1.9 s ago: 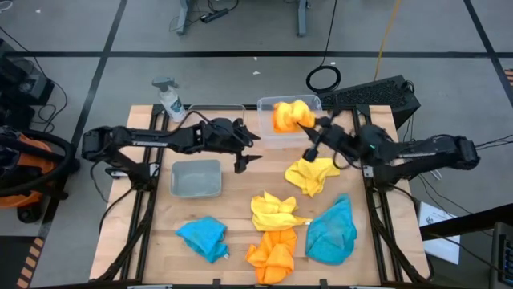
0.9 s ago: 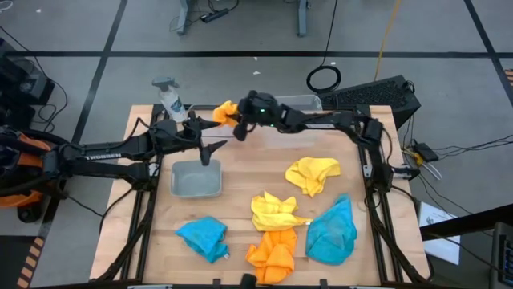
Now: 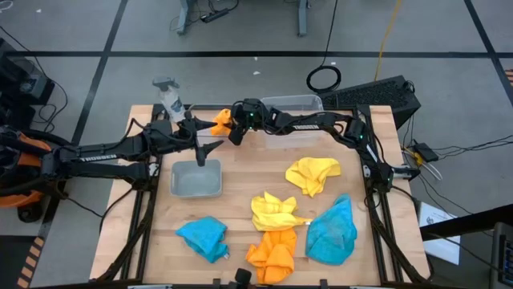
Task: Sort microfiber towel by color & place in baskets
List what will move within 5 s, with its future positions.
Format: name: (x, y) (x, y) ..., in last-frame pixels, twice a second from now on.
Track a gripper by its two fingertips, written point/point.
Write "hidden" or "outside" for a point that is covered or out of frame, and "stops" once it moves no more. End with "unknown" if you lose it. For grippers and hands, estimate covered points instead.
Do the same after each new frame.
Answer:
robot's left gripper: (218, 124)/(223, 141) (218, 125)/(223, 142) (218, 125)/(223, 142) (218, 123)/(223, 141) (219, 125)/(225, 142) (226, 122)/(229, 129) (226, 118)/(226, 118) (230, 124)/(230, 124) (229, 112)/(229, 112) (227, 123)/(227, 123) (228, 117)/(228, 117)
robot's right gripper: (224, 124)/(228, 118) (226, 124)/(231, 114) (228, 119)/(230, 114) (232, 114)/(232, 113) (235, 119)/(235, 119) (255, 134)/(255, 134) (278, 158)/(278, 157) (290, 172)/(290, 172) (290, 198)/(290, 198) (292, 231)/(291, 228) (293, 249)/(289, 236)

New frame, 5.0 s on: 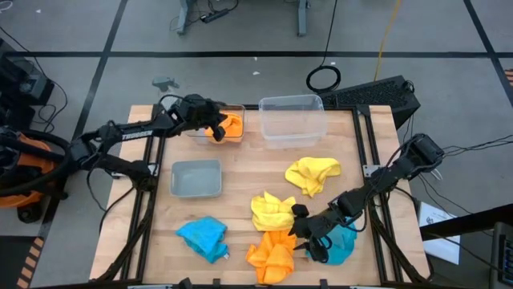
orange microfiber towel: (273, 255) (272, 256) (266, 248) (267, 238) (275, 182) (270, 165) (260, 172) (257, 171) (254, 155) (235, 126) (213, 114)
yellow microfiber towel: (275, 214) (275, 214) (267, 207) (266, 201) stops
robot's left gripper: (228, 117)/(228, 117) (236, 134)/(237, 134) (240, 138)/(240, 139) (246, 152)/(246, 152) (253, 176)/(251, 182) (261, 155)/(263, 175) (263, 163)/(262, 183) (263, 169)/(262, 182) (264, 159)/(265, 160) (238, 127)/(238, 127) (209, 108)/(209, 109)
robot's right gripper: (293, 249)/(289, 236) (292, 265)/(286, 253) (278, 246)/(276, 242) (280, 225)/(280, 225) (291, 170)/(291, 170) (285, 160)/(285, 160) (265, 168)/(265, 168) (262, 169)/(262, 169) (270, 154)/(272, 147) (288, 155)/(293, 145) (290, 168)/(294, 158)

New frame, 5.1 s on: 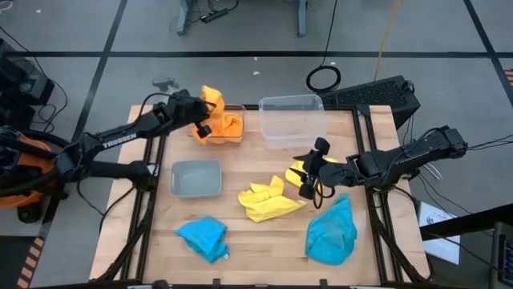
robot's left gripper: (209, 109)/(209, 110) (208, 113)/(211, 119) (206, 98)/(212, 109) (222, 115)/(222, 115) (217, 121)/(217, 121) (216, 115)/(216, 116) (215, 129)/(217, 137) (222, 108)/(224, 111) (223, 122)/(224, 122) (222, 119)/(222, 119) (222, 110)/(223, 112)

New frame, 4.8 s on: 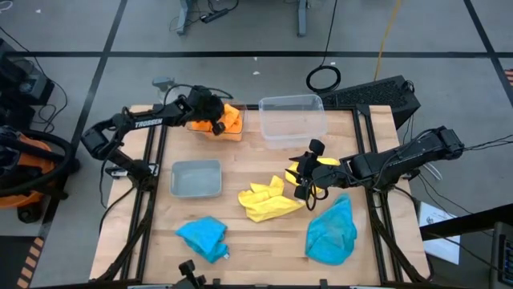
yellow microfiber towel: (269, 201) (269, 201) (269, 201) (269, 201) (269, 201) (269, 201) (269, 201) (268, 201) (267, 201) (263, 198) (258, 195)
robot's left gripper: (224, 112)/(225, 113) (215, 111)/(218, 118) (217, 125)/(218, 127) (214, 115)/(215, 115) (209, 118)/(209, 119) (197, 128)/(198, 128) (201, 126)/(202, 126) (223, 144)/(223, 145) (239, 164)/(239, 165) (242, 168)/(242, 168) (249, 171)/(249, 172)
robot's right gripper: (286, 169)/(289, 160) (287, 169)/(290, 160) (287, 169)/(290, 160) (287, 169)/(290, 160) (288, 169)/(291, 160) (288, 169)/(291, 160) (288, 169)/(291, 161) (284, 191)/(286, 181) (285, 215)/(284, 198) (276, 209)/(276, 194) (274, 202)/(274, 201)

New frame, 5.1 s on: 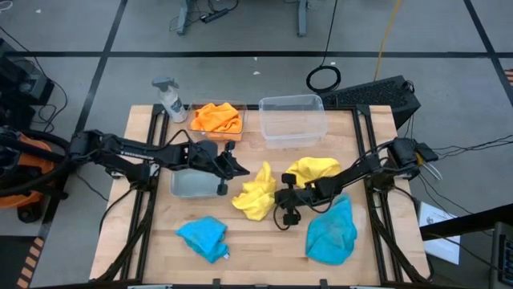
yellow microfiber towel: (257, 194) (274, 189) (271, 176) (278, 177) (275, 173) (272, 172) (271, 177) (272, 174) (283, 146) (293, 120) (293, 114)
robot's left gripper: (250, 173)/(249, 174) (255, 176)/(253, 185) (264, 164)/(264, 182) (278, 173)/(276, 184) (272, 179)/(272, 180) (271, 177)/(271, 179) (271, 181)/(270, 182) (271, 184)/(270, 185) (267, 180)/(263, 195) (260, 172)/(257, 189) (260, 172)/(257, 189)
robot's right gripper: (275, 201)/(275, 200) (278, 180)/(278, 180) (278, 169)/(278, 169) (277, 167)/(277, 166) (289, 177)/(291, 165) (284, 204)/(286, 183) (274, 188)/(276, 171) (274, 183)/(275, 174) (281, 170)/(281, 169) (300, 121)/(301, 121) (299, 113)/(299, 113)

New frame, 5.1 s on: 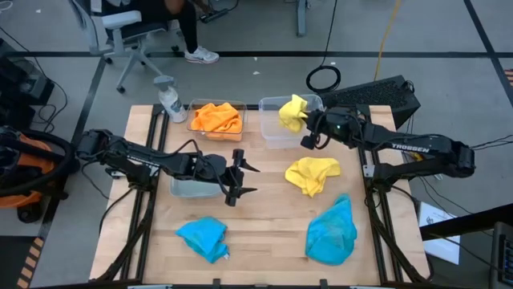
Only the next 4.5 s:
yellow microfiber towel: (293, 114) (301, 113) (298, 117) (293, 119) (295, 130) stops
yellow microfiber towel: (311, 174) (311, 174) (311, 174) (311, 174) (311, 174) (310, 174) (310, 174) (305, 176) (300, 177) (293, 180)
robot's left gripper: (260, 172)/(257, 189) (263, 172)/(260, 189) (265, 172)/(263, 189) (266, 172)/(263, 189) (265, 173)/(263, 189) (266, 172)/(263, 189) (266, 172)/(264, 189) (266, 172)/(264, 189) (266, 172)/(264, 189) (272, 176)/(269, 193)
robot's right gripper: (300, 114)/(300, 114) (307, 114)/(307, 114) (304, 118)/(304, 118) (297, 121)/(300, 118) (302, 122)/(307, 114) (320, 152)/(325, 144) (315, 170)/(325, 158) (306, 186)/(313, 175) (305, 185)/(306, 183) (299, 184)/(299, 183)

